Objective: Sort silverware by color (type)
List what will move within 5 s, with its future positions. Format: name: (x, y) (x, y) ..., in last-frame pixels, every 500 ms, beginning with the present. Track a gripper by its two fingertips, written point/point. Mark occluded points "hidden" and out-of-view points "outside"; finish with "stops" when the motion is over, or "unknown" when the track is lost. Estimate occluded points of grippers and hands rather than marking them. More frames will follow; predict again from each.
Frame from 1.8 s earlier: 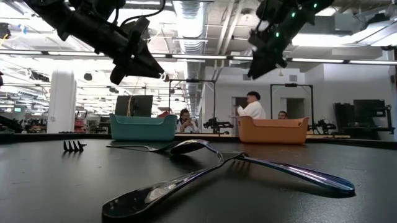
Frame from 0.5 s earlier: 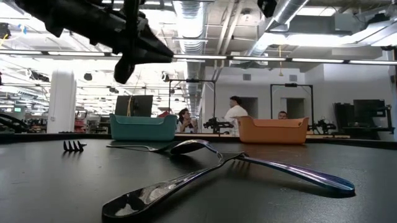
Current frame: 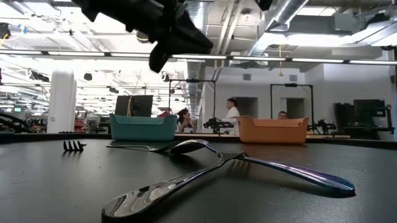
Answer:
robot's left gripper: (209, 52)/(211, 49) (199, 45)/(201, 42) (163, 63)/(164, 61) (159, 68)/(160, 66) (150, 80)/(151, 77) (164, 69)/(165, 66) (155, 84)/(156, 83) (155, 90)/(157, 88) (184, 84)/(187, 81) (196, 61)/(197, 57) (165, 81)/(165, 73)
robot's right gripper: outside outside outside/(248, 10) (234, 11)/(233, 24) (235, 37)/(237, 47) outside/(236, 6) (243, 3)/(239, 17) (244, 15)/(242, 27) (262, 44)/(261, 55) (265, 57)/(267, 68) (267, 82)/(274, 94)

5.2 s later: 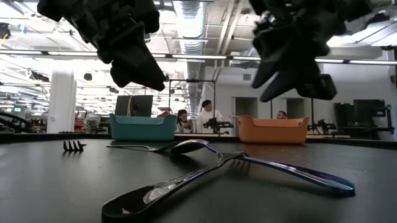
iridescent spoon: (261, 162) (261, 162) (271, 161) (275, 157) (275, 157) (275, 157) (276, 157) (266, 133) (243, 81) (248, 71) (252, 64)
silver fork with rounded handle: (181, 181) (181, 181) (189, 180) (228, 174) (228, 174) (228, 174) (228, 174) (234, 163) (256, 143) (306, 165) (336, 178)
robot's left gripper: (162, 88)/(162, 82) (144, 87)/(143, 79) (141, 76)/(141, 70) (141, 77)/(140, 72) (142, 77)/(143, 72) (144, 77)/(146, 72) (146, 76)/(148, 72) (134, 84)/(136, 80) (142, 84)/(145, 81) (177, 44)/(181, 36) (161, 50)/(166, 42)
robot's right gripper: (254, 87)/(262, 100) (213, 111)/(226, 120) (200, 145)/(215, 152) (214, 160)/(218, 161) (234, 69)/(234, 69) (238, 95)/(245, 97) (233, 156)/(254, 160) (242, 154)/(244, 154) (227, 73)/(227, 73) (256, 46)/(256, 46) (255, 80)/(255, 80)

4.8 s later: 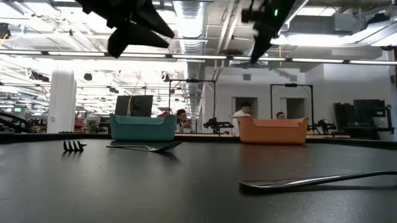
robot's left gripper: (169, 45)/(173, 37) (153, 57)/(159, 49) (157, 56)/(163, 48) (158, 55)/(163, 47) (173, 45)/(176, 37) (173, 45)/(176, 37) (172, 46)/(174, 38) (172, 47)/(174, 39) (169, 51)/(171, 44) stops
robot's right gripper: (252, 62)/(252, 62) (261, 96)/(261, 96) (264, 95)/(266, 98) (281, 80)/(278, 87) (354, 92)/(343, 103) (376, 111)/(356, 119) (387, 100)/(368, 110) outside/(383, 124) outside/(361, 126) outside/(361, 127) outside/(358, 126)

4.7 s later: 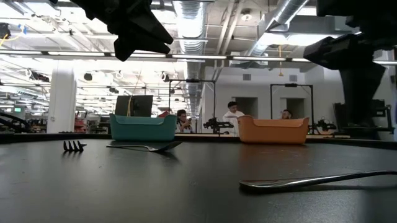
silver fork with rounded handle: (336, 178) (336, 178) (336, 178) (336, 178) (345, 180) (346, 178) (304, 77) hidden hidden hidden hidden
robot's left gripper: (169, 51)/(171, 44) (169, 51)/(172, 44) (169, 52)/(172, 45) (168, 50)/(171, 42) (157, 55)/(159, 48) (154, 59)/(155, 51) (157, 61)/(159, 54) (159, 64)/(162, 58) (165, 74)/(168, 69) (174, 68)/(177, 62) (186, 77)/(189, 71)
robot's right gripper: outside/(356, 126) outside/(359, 130) outside/(353, 144) (395, 159)/(347, 150) outside/(382, 159) (377, 198)/(355, 190) (294, 83)/(294, 83) outside outside outside outside/(395, 2)

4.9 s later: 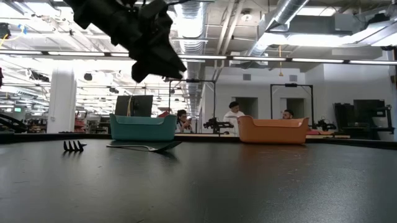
silver fork: (145, 147) (145, 147) (145, 147) (145, 147) (143, 147) (142, 145) (179, 82) (196, 43) (196, 37) hidden hidden
robot's left gripper: (182, 75)/(185, 69) (178, 106)/(180, 103) (165, 121)/(165, 119) (148, 133)/(142, 133) (140, 148)/(131, 147) (135, 160)/(135, 161) (192, 83)/(192, 83) (200, 37)/(200, 37) (201, 32)/(201, 32) (201, 35)/(202, 34) (188, 55)/(192, 48)
robot's right gripper: outside outside/(335, 13) (292, 2)/(297, 16) (287, 4)/(292, 17) (286, 1)/(290, 15) outside/(287, 14) (270, 16)/(281, 30) outside/(232, 11) (208, 17)/(219, 32) (218, 31)/(218, 31) (369, 5)/(369, 5)

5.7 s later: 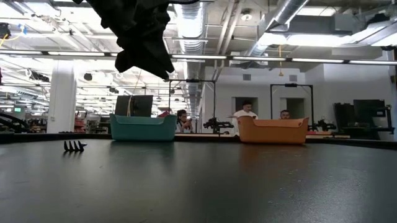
dark metal fork: (75, 146) (75, 146) (75, 146) (75, 146) (81, 142) (107, 121) (138, 93) (182, 49) (185, 45) (274, 47) hidden
robot's left gripper: (167, 77)/(171, 72) (166, 78)/(171, 73) (111, 121)/(120, 119) (80, 136)/(92, 134) (72, 148)/(83, 145) (70, 153)/(70, 153) (151, 81)/(151, 81) (192, 42)/(192, 42) (192, 41)/(192, 41) (184, 49)/(185, 45) (157, 78)/(157, 76)
robot's right gripper: outside outside outside/(348, 11) (297, 14)/(300, 32) (278, 14)/(283, 31) outside/(264, 18) (245, 13)/(253, 31) (207, 2)/(215, 25) (218, 20)/(219, 24) (269, 24)/(269, 25) outside

